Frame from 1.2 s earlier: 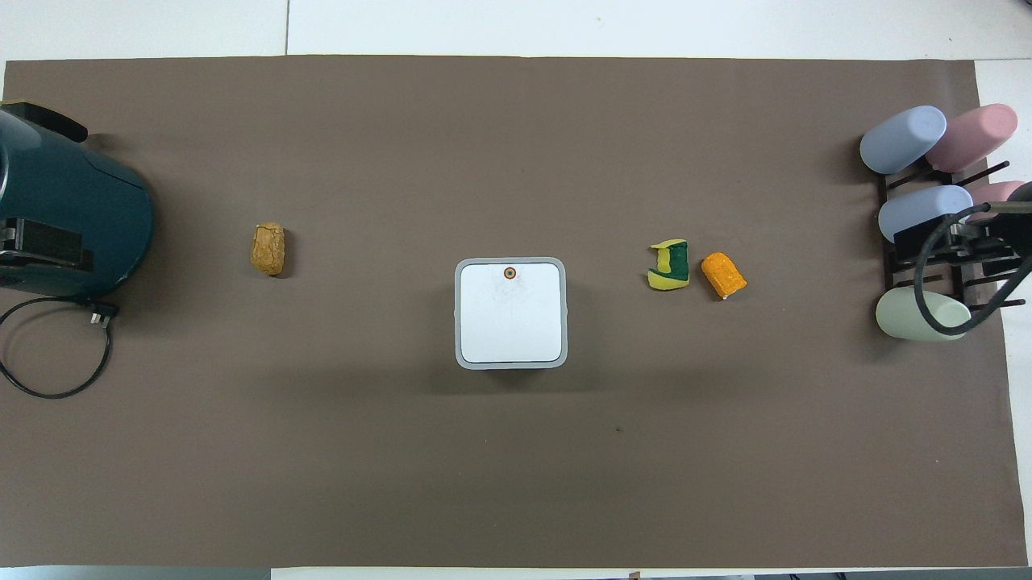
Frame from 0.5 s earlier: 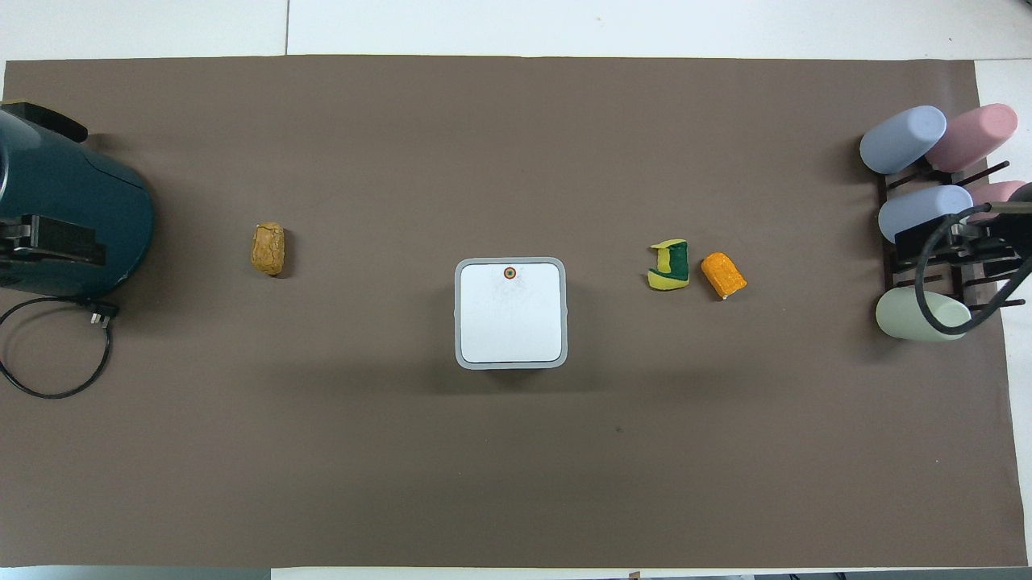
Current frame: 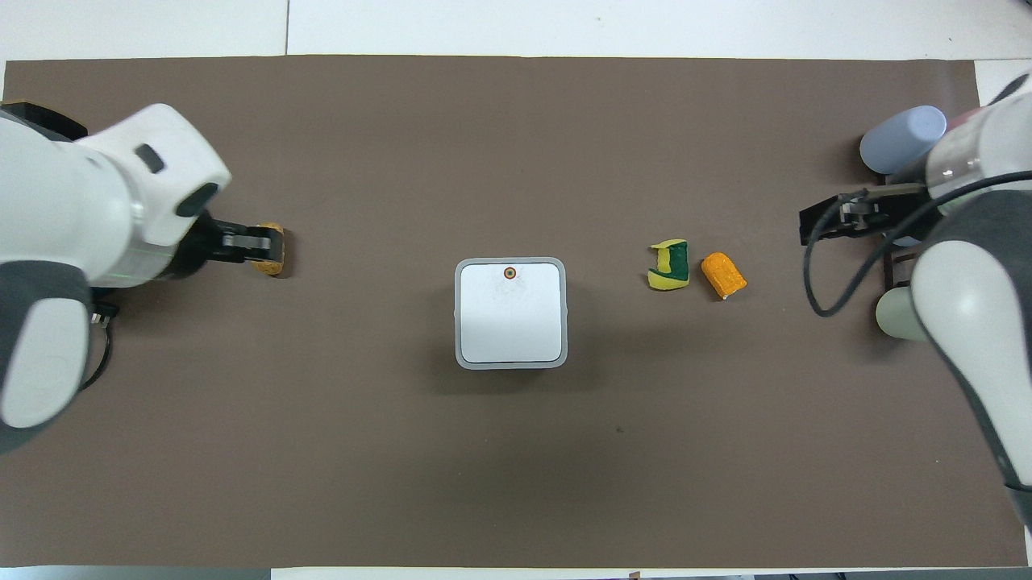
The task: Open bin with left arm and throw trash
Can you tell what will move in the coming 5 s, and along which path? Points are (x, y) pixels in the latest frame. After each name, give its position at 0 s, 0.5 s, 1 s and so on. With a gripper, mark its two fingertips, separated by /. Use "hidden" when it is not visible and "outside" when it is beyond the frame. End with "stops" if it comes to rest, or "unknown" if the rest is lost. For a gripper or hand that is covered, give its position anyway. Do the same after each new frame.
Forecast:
white bin lid: (510, 313) (510, 313) (510, 313) (510, 313) (510, 327) (510, 351) stops
yellow and green sponge: (669, 264) (669, 264) (669, 264) (668, 266) (663, 260) (656, 246) (550, 269) (498, 305) (513, 300) stops
robot's left gripper: (279, 247)/(235, 244) (427, 255)/(426, 255) (502, 251)/(501, 250) (506, 267)/(505, 267) (497, 286)/(497, 285) (390, 317)/(389, 317) (316, 307)/(272, 310) (247, 254)/(177, 259) (261, 229)/(200, 233) (285, 238)/(236, 240) (276, 238)/(251, 238)
robot's right gripper: (876, 230)/(798, 234) (727, 232)/(666, 233) (703, 251)/(653, 255) (687, 249)/(644, 252) (667, 250)/(663, 251) (670, 233)/(667, 233) (560, 254)/(557, 254) (524, 286)/(500, 282) (602, 251)/(537, 239) (719, 212)/(659, 222) (719, 246)/(670, 269)

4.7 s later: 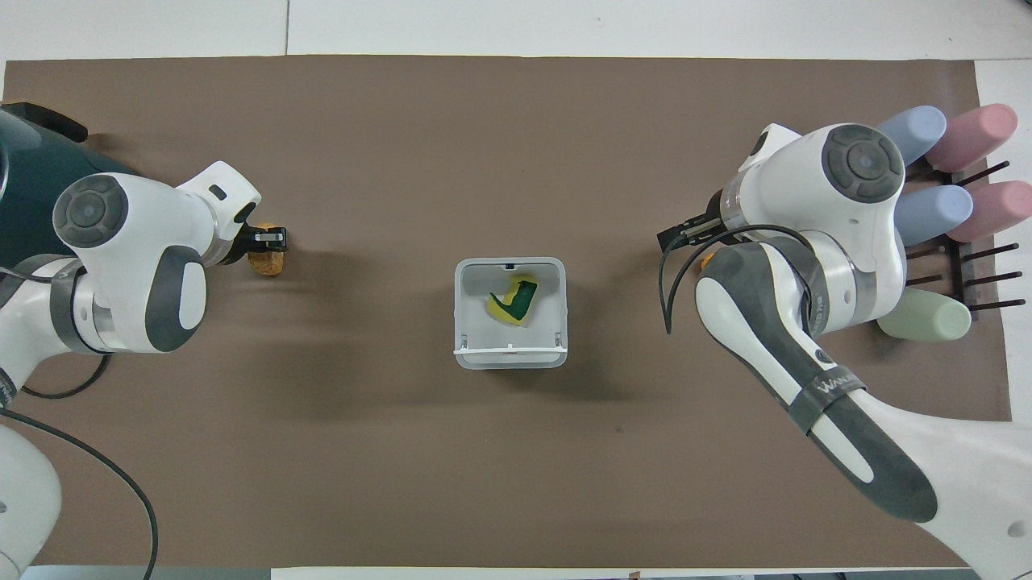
yellow and green sponge: (513, 300) (513, 300) (513, 300) (513, 300) (532, 298) stops
brown bread-like piece: (269, 248) (266, 245) (410, 280) (471, 306) (510, 296) (493, 300) stops
orange piece: (722, 274) (722, 274) (722, 274) (722, 274) (748, 255) (677, 243) (533, 293) (522, 329) (531, 343) stops
robot's left gripper: (279, 241)/(250, 243) (289, 234)/(263, 235) (421, 267)/(393, 266) (494, 294)/(466, 292) (512, 299)/(444, 294) (359, 262)/(286, 264) (213, 245)/(138, 247) (100, 242)/(16, 243) (85, 235)/outside (91, 243)/(4, 242) (70, 252)/outside
robot's right gripper: (723, 224)/(669, 242) (726, 251)/(678, 276) (727, 257)/(691, 277) (725, 258)/(705, 269) (746, 232)/(721, 239) (685, 227)/(658, 226) (537, 270)/(510, 264) (535, 289)/(484, 276) (713, 214)/(642, 195) (971, 222)/(883, 209) (1017, 277)/(929, 264)

